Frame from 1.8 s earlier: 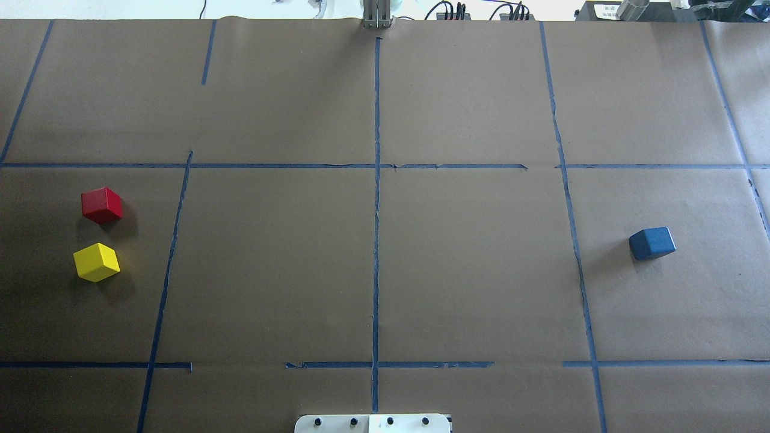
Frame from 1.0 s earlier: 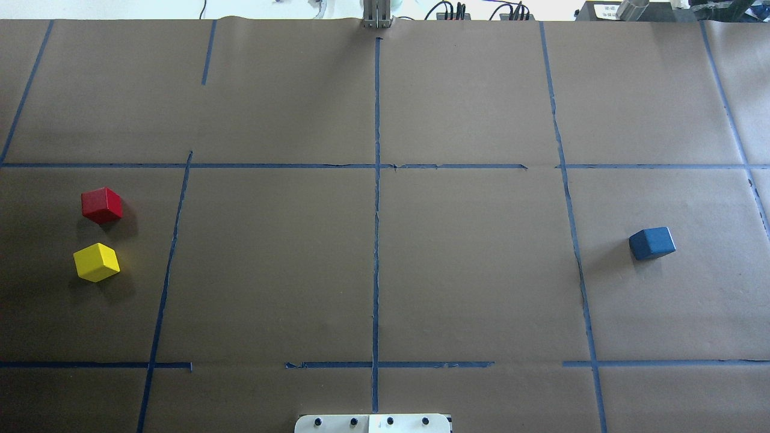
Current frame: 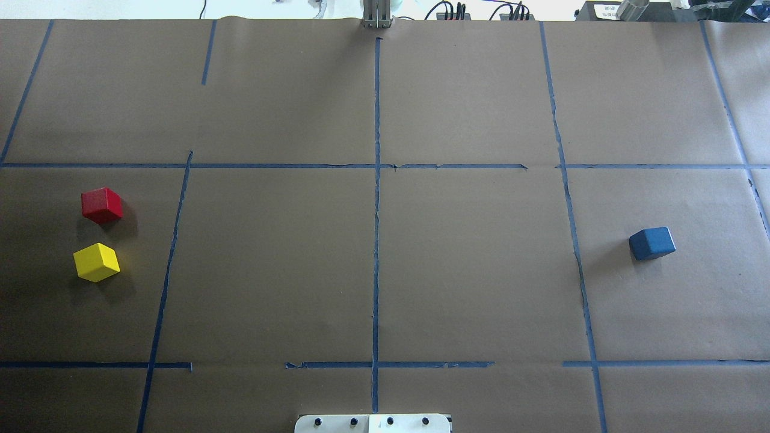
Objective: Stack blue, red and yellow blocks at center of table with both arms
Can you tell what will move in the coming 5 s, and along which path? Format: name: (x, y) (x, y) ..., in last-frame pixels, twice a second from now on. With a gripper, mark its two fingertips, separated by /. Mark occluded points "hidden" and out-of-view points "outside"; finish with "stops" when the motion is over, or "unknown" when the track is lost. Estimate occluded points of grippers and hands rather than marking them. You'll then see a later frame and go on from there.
blue block: (652, 243) (652, 243) (652, 243) (652, 243) (652, 243) (652, 243) (582, 223) (451, 219) (397, 221) (373, 233) (372, 235)
robot's right gripper: outside outside (713, 227)/(756, 225) (657, 238)/(699, 234) (642, 241)/(684, 236) (635, 247)/(670, 243) (582, 223)/(606, 220) (444, 220)/(471, 222) (371, 224)/(396, 229) (364, 235)/(389, 239) (362, 238)/(389, 241)

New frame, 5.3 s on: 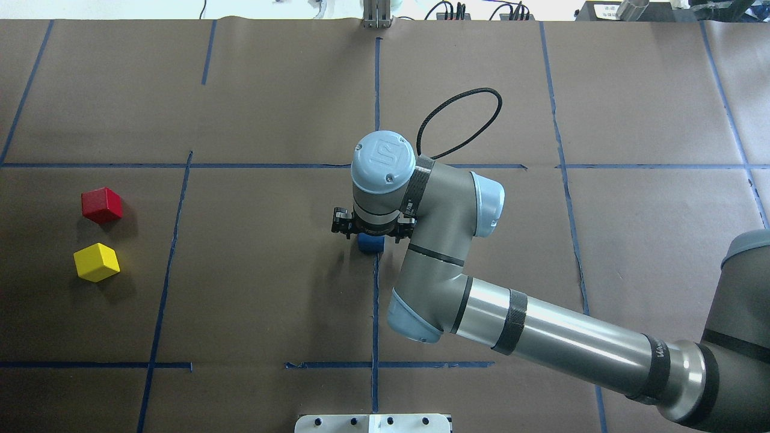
red block: (102, 206) (102, 206) (102, 206) (102, 206) (102, 206) (102, 206) (102, 206) (105, 202) (130, 173) (210, 188) (290, 202)
robot's left gripper: outside outside outside (2, 200)/(50, 193) (53, 203)/(101, 196) (67, 199)/(113, 192) (76, 205)/(121, 198) (86, 216)/(129, 209) (115, 194)/(141, 190) (204, 175)/(231, 172) (310, 215)/(338, 214)
robot's right gripper: (353, 235)/(397, 237) (369, 192)/(416, 198) (465, 185)/(512, 189) (529, 196)/(576, 196) (533, 197)/(580, 197) (531, 196)/(578, 195) (530, 195)/(577, 195) (530, 195)/(577, 195) (532, 195)/(579, 195) (563, 192)/(610, 192) (607, 192)/(654, 188)

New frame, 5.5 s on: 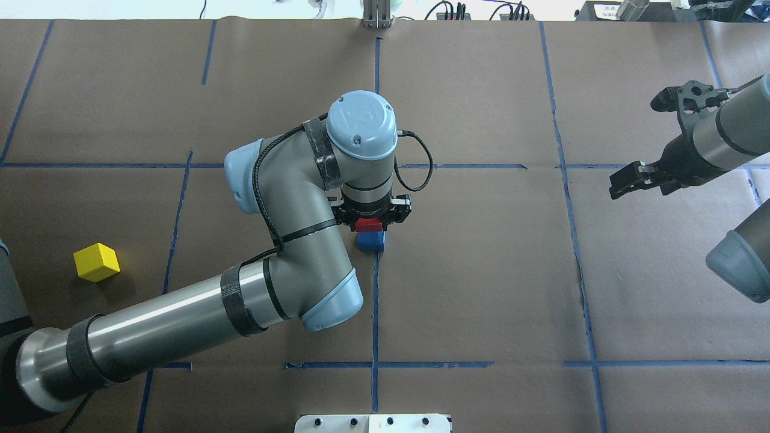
robot's left gripper: (355, 227)/(383, 227) (356, 230)/(384, 230) (358, 235)/(386, 235) (357, 238)/(385, 238) (357, 240)/(385, 240) (359, 241)/(386, 241) (359, 241)/(387, 242) (360, 242)/(387, 242) (356, 238)/(399, 239) (334, 206)/(385, 206) (213, 221)/(266, 230)

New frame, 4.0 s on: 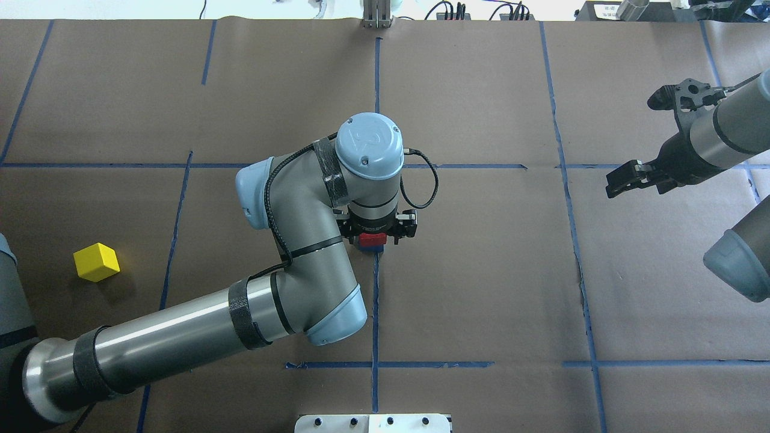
yellow block: (96, 262) (96, 262) (96, 262) (96, 262) (96, 262) (96, 262) (96, 262) (96, 262) (136, 248) (175, 234) (227, 222)
robot's left gripper: (356, 238)/(399, 239) (334, 206)/(385, 206) (213, 221)/(266, 230) (99, 250)/(153, 257) (75, 268)/(128, 259) (70, 270)/(118, 257) (66, 269)/(114, 255) (68, 269)/(116, 255) (72, 269)/(118, 256) (105, 265)/(132, 257) (202, 228)/(230, 220)

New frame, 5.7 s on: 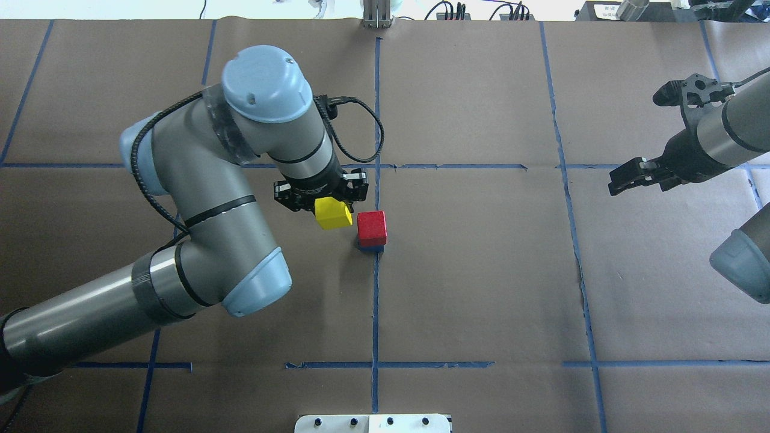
yellow block: (333, 210) (350, 214) (366, 218) (372, 219) stops
robot's left gripper: (323, 215)/(353, 211) (352, 218)/(381, 215) (357, 222)/(386, 219) (359, 224)/(388, 222) (359, 223)/(389, 221) (358, 223)/(389, 221) (355, 222)/(390, 219) (332, 206)/(384, 201) (224, 202)/(278, 205) (50, 184)/(100, 203) outside
robot's right gripper: (613, 190)/(661, 186) (613, 190)/(661, 186) (613, 191)/(660, 186) (613, 191)/(660, 186) (613, 191)/(661, 186) (614, 191)/(661, 186) (613, 191)/(661, 187) (620, 187)/(668, 182) (684, 171)/(732, 161) outside outside

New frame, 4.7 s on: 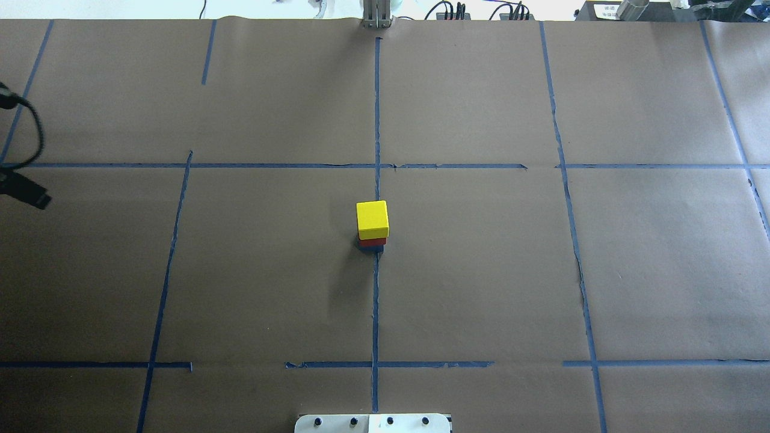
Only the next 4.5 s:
robot's left gripper: outside/(46, 203) outside outside outside outside stops

